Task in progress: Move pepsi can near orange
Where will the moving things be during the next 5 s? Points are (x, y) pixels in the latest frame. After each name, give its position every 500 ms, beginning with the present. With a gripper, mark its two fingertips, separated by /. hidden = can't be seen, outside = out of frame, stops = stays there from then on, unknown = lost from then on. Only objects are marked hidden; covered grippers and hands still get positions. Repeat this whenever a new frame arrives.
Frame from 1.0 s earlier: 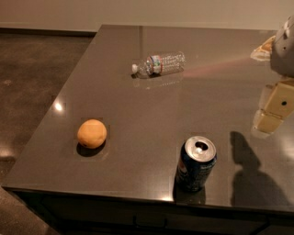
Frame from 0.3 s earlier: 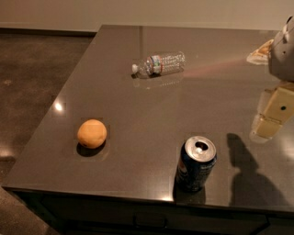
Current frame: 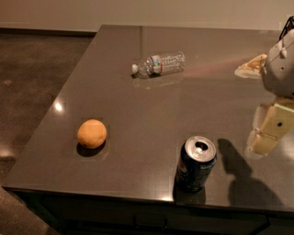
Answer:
blue pepsi can: (196, 164) (196, 164) (196, 164) (196, 164) (196, 164) (195, 164) (193, 157) (184, 145) (165, 130) (152, 124) (145, 122)
robot gripper: (235, 73)/(249, 156) (217, 90)/(239, 178) (199, 104)/(223, 195) (189, 110)/(215, 202) (182, 114)/(209, 207) (178, 129)/(195, 191) (176, 132)/(186, 174) (168, 123)/(175, 159) (150, 109)/(155, 141) (138, 105)/(141, 134) (131, 103)/(134, 131)

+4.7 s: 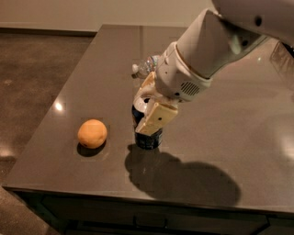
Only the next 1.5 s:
blue pepsi can: (148, 122) (143, 121) (139, 121) (133, 122)
robot gripper: (134, 103)/(136, 132) (130, 103)/(132, 130) (125, 103)/(128, 130) (120, 105)/(122, 131)

